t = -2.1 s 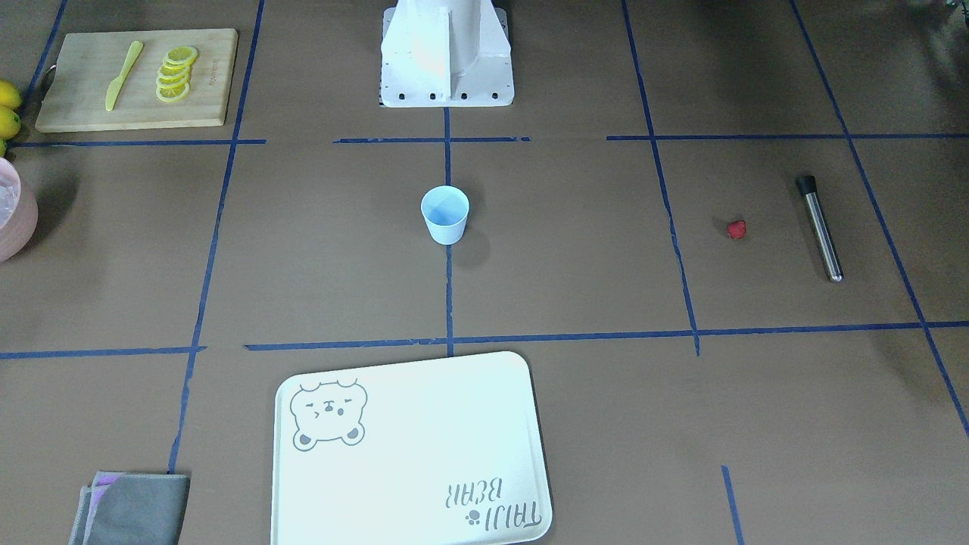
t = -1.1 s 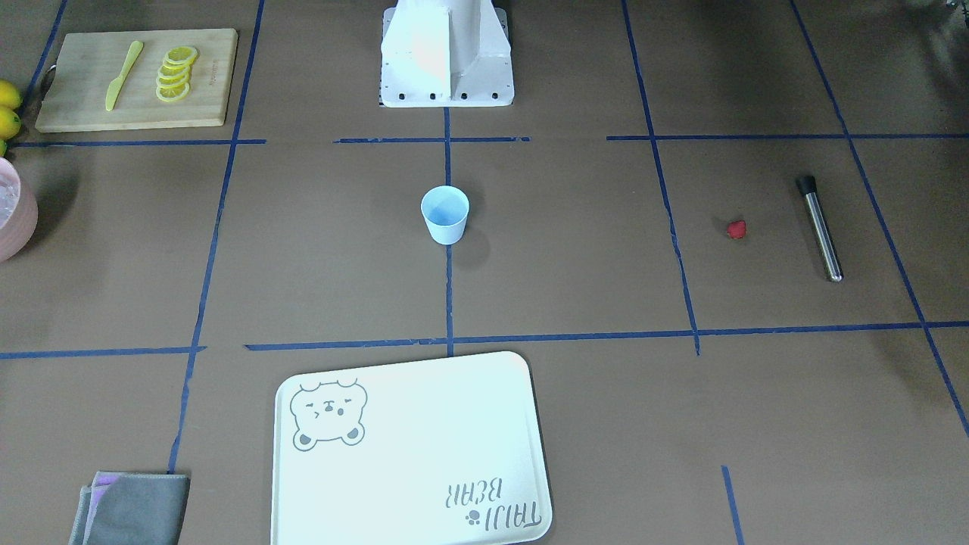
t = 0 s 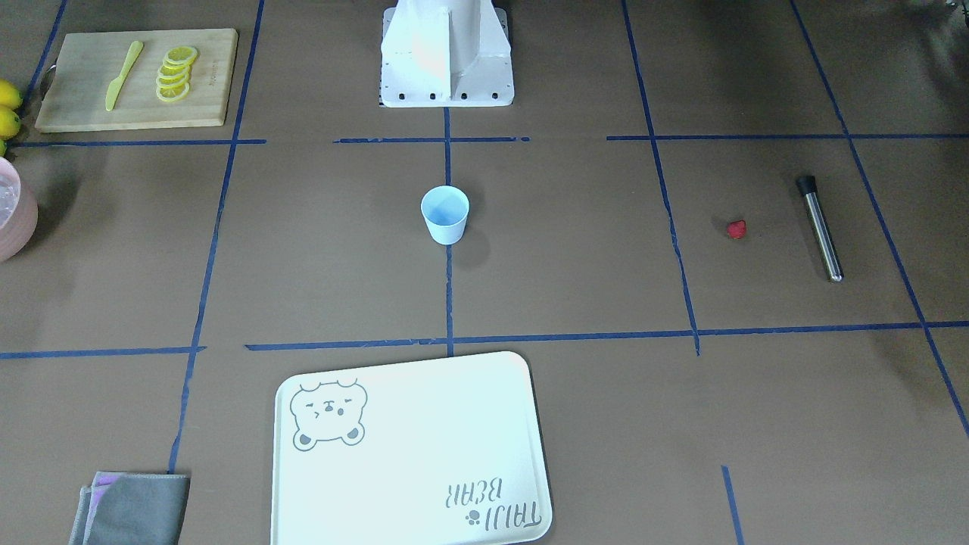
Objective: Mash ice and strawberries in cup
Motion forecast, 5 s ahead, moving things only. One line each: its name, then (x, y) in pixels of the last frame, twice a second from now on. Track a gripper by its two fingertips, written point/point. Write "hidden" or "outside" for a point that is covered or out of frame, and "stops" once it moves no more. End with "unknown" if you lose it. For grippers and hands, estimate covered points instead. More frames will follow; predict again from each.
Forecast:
robot's right gripper: outside outside outside outside outside outside outside outside outside outside (68, 201)/(56, 200)

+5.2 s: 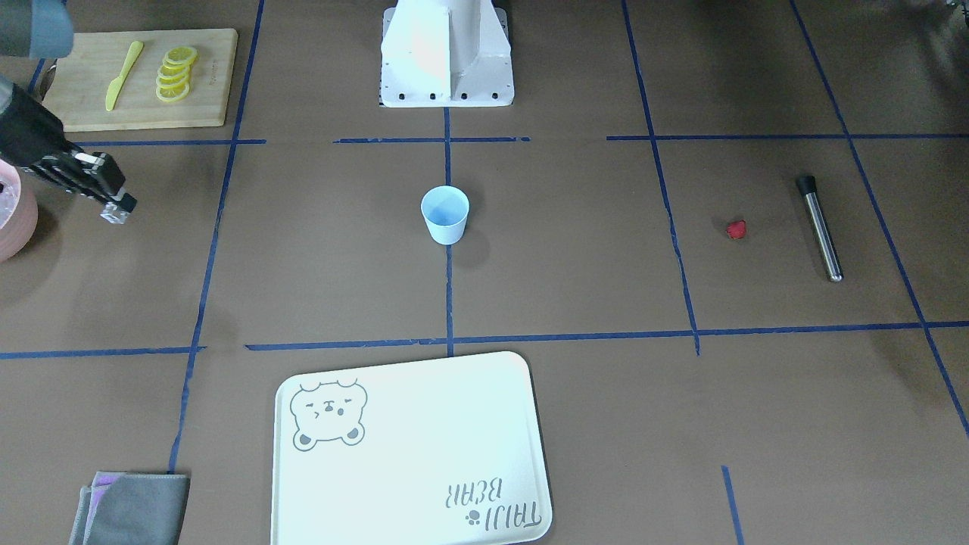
clear ice cube: (114, 213) (269, 191) (384, 178) (411, 184) (437, 191) hidden hidden hidden hidden hidden hidden
robot's right gripper: (128, 207)/(116, 206) (299, 186)/(288, 185) (415, 169)/(403, 167) (450, 173)/(438, 171) (456, 182)/(443, 180) (464, 184)/(430, 179) (361, 204)/(325, 196) (211, 207)/(170, 202) (91, 200)/(42, 200) (8, 187)/outside outside

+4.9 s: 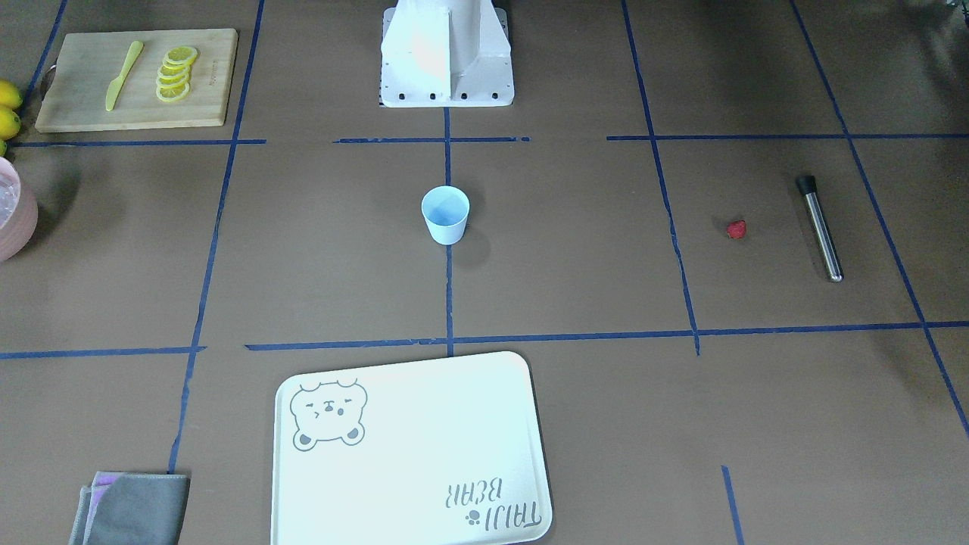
robot's right gripper: outside outside outside outside outside outside outside outside outside outside (86, 181)/(68, 186)

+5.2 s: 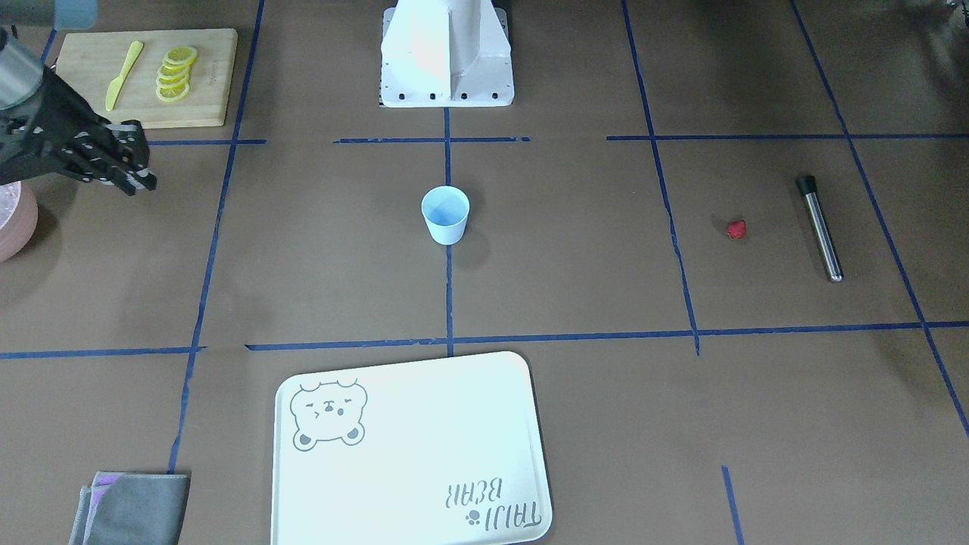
clear ice cube: (136, 182) (280, 180) (386, 181) (407, 188) (428, 196) (440, 204) (443, 214) stops
robot's right gripper: (151, 185)/(134, 190) (316, 178)/(300, 179) (417, 192)/(402, 191) (454, 203)/(438, 202) (448, 207)/(433, 205) (453, 205)/(428, 203) (386, 186)/(348, 187) (216, 191)/(171, 197) (48, 180)/outside outside outside

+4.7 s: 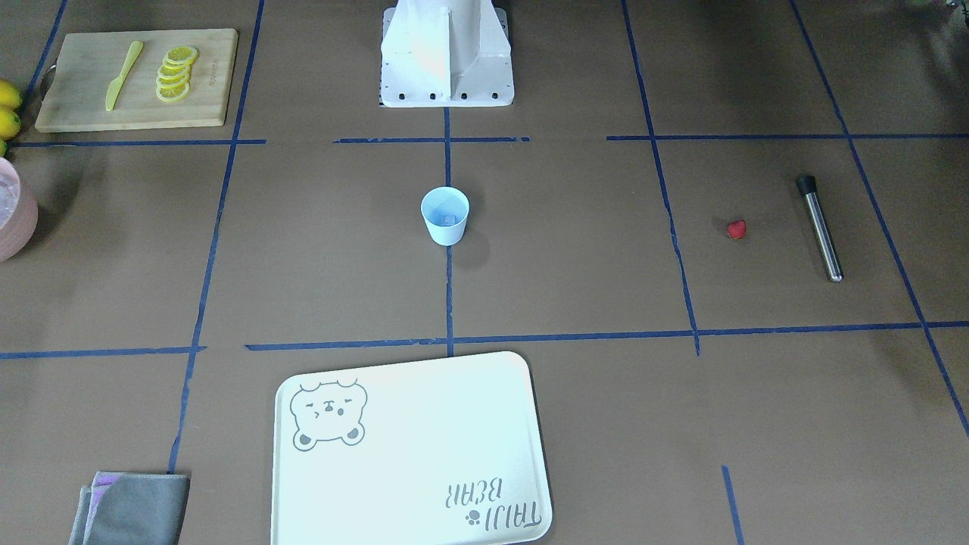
robot's left gripper: outside outside outside outside outside outside outside outside outside outside outside/(933, 172)
robot's right gripper: outside outside outside outside outside outside outside outside (57, 188)/(43, 186) (284, 184)/(271, 182) (437, 181)/(425, 178)

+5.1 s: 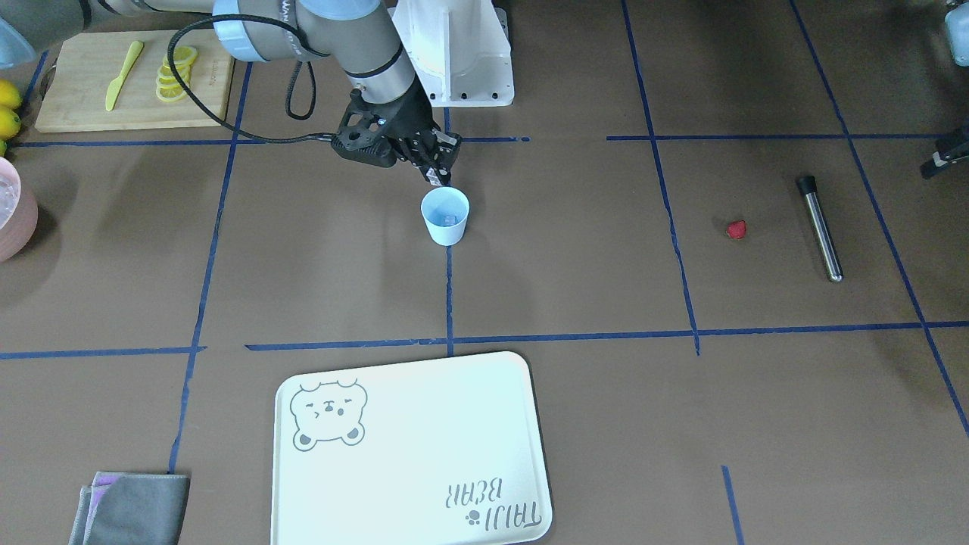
clear ice cube: (434, 177) (441, 189) (444, 206) (445, 220) stops
robot's left gripper: outside/(922, 175) (929, 196)/(880, 186) (895, 201)/(847, 194) (831, 218)/(782, 218) (779, 227)/(731, 229) (759, 235)/(715, 236) (753, 239)/(720, 240) (740, 238)/(727, 239) (701, 233)/(688, 233) (595, 232)/(582, 233) (476, 228)/(462, 229)
robot's right gripper: (446, 182)/(434, 179) (454, 198)/(442, 195) (461, 200)/(434, 193) (433, 192)/(384, 180) (342, 178)/(291, 168) (327, 179)/(275, 170) (328, 181)/(276, 172) (334, 184)/(281, 175) (321, 191)/(268, 180) (297, 199)/(244, 189) (290, 201)/(237, 191)

